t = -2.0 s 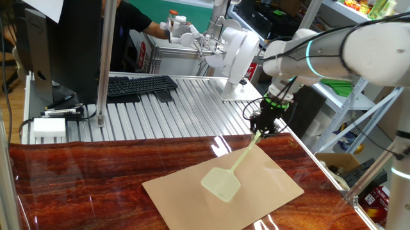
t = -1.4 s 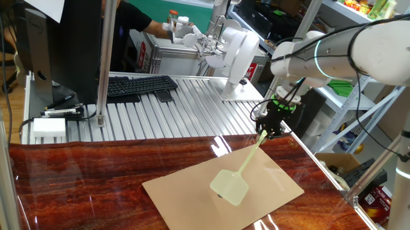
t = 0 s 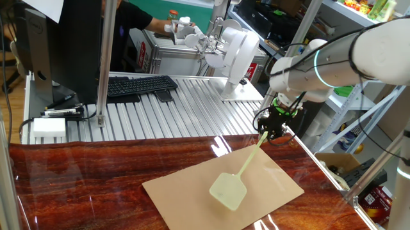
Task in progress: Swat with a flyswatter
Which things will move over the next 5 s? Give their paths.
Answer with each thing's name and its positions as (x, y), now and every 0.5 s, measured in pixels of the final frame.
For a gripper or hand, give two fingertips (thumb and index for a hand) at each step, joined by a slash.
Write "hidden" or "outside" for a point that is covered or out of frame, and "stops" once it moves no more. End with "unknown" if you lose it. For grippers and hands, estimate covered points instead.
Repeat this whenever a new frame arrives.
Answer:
black robot gripper: (261, 136)/(266, 139) (260, 139)/(265, 142) (259, 141)/(264, 143) (258, 142)/(263, 144) (258, 143)/(263, 145) (257, 144)/(262, 147) stops

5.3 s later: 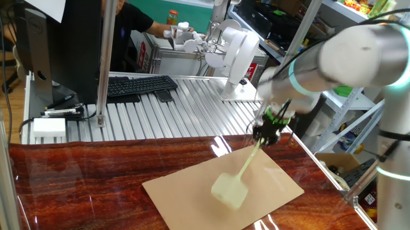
pale green flyswatter: (238, 178) (237, 178) (237, 179) (239, 180) (242, 178) (239, 183) (239, 188) (239, 193) (238, 197) (244, 201) (244, 204)
black robot gripper: (255, 144)/(261, 147) (255, 145)/(260, 148) (255, 146)/(261, 149) (257, 147)/(262, 149) (259, 147)/(265, 149) (258, 151)/(264, 153) (258, 154)/(263, 156) (257, 157)/(263, 159) (257, 159)/(263, 162) (255, 159)/(261, 161) (248, 160)/(254, 161)
human hand on the left: outside outside outside (115, 71)/(120, 72) (120, 71)/(126, 72) (130, 65)/(135, 68) (133, 65)/(138, 67) (135, 65)/(141, 67) stops
human hand on the right: (177, 29)/(193, 30) (177, 29)/(193, 30) (177, 29)/(193, 31) (177, 29)/(193, 31) (177, 29)/(193, 31) (176, 31)/(192, 32) (175, 32)/(191, 33) (175, 32)/(190, 33) (174, 33)/(190, 34) (173, 33)/(188, 33) (168, 31)/(183, 31)

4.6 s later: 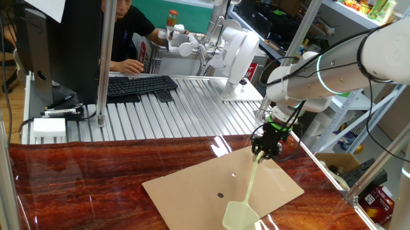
pale green flyswatter: (245, 202) (244, 204) (249, 205) (257, 206) (260, 205) (260, 205) (260, 205) (247, 205) (230, 203) (216, 195) (209, 187)
black robot gripper: (254, 159)/(260, 161) (246, 160)/(252, 160) (242, 160)/(247, 160) (240, 160)/(246, 159) (237, 161)/(243, 160) (234, 162)/(240, 160) (233, 162)/(239, 160) (234, 160)/(239, 159) (233, 157)/(239, 157) (233, 153)/(239, 155) (234, 152)/(240, 154)
human hand on the right: (172, 33)/(188, 33) (167, 31)/(182, 31) (164, 31)/(179, 30) (162, 31)/(178, 29) (160, 31)/(175, 30) (158, 31)/(174, 29) (158, 31)/(173, 29) (158, 30)/(174, 29) (159, 29)/(176, 28) (160, 29)/(177, 28) (162, 29)/(180, 29)

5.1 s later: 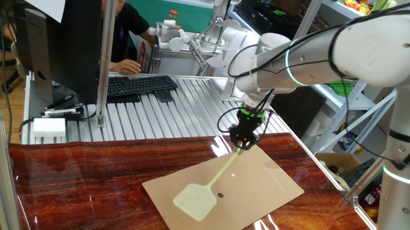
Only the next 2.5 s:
human hand on the left: (135, 66)/(141, 67) (135, 66)/(141, 67) (135, 66)/(141, 67) (139, 67)/(146, 68) (144, 68)/(151, 70) (149, 69)/(157, 72)

